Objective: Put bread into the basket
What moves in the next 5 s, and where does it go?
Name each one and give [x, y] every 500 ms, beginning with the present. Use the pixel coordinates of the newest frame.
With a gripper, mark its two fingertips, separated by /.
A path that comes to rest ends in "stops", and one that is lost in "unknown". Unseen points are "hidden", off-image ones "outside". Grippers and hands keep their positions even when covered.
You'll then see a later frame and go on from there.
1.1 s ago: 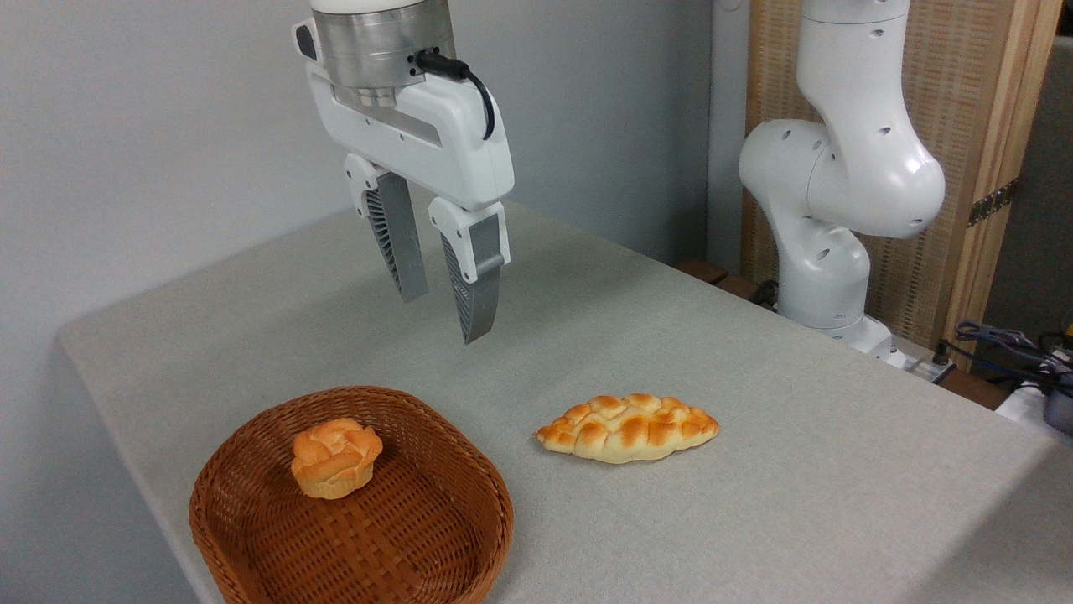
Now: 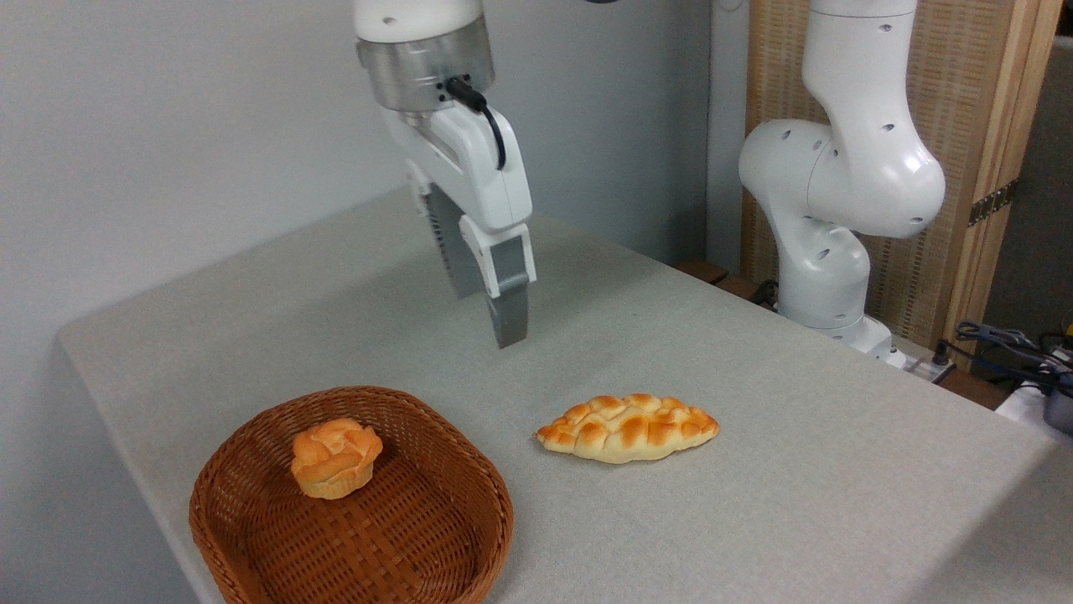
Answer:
long braided bread loaf: [629, 428] [629, 428] [629, 428] [629, 424] [630, 421] [608, 411] [495, 376] [349, 414] [319, 485] [327, 485] [356, 541]
white gripper with gray fingers: [511, 344]/[468, 295] [567, 378]/[551, 325] [605, 441]/[612, 381] [611, 438]/[618, 386] [616, 434]/[624, 392] [600, 423]/[607, 389] [501, 382]/[499, 351] [367, 418]/[360, 386] [332, 497]/[332, 460] [337, 497]/[335, 460] [361, 481]/[352, 418]

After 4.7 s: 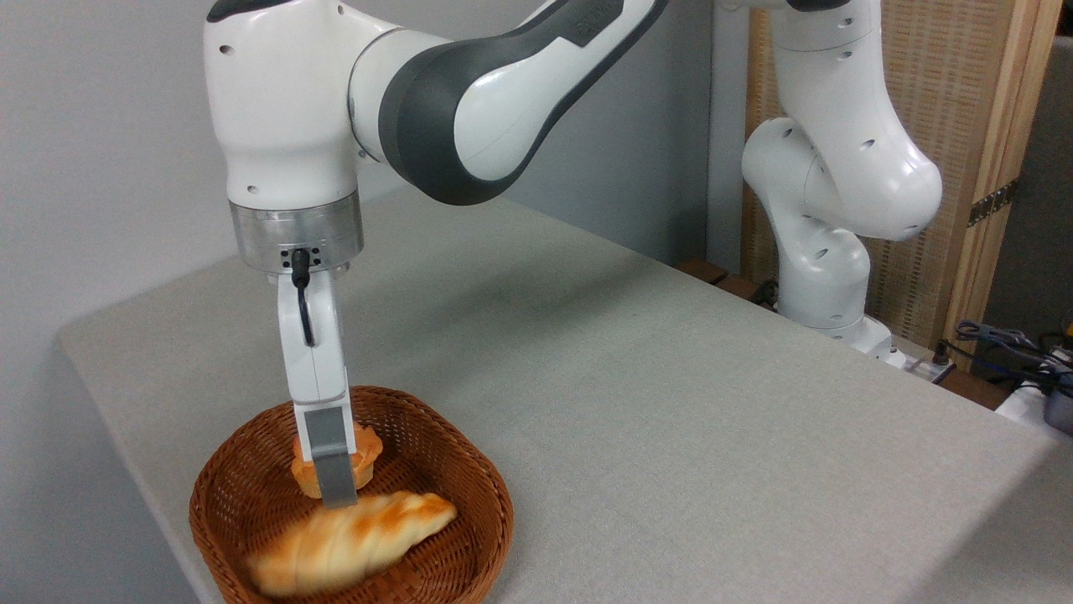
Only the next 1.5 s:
white gripper with gray fingers: [340, 505]/[337, 441] [376, 465]/[362, 403] [457, 361]/[400, 316] [466, 339]/[398, 300]

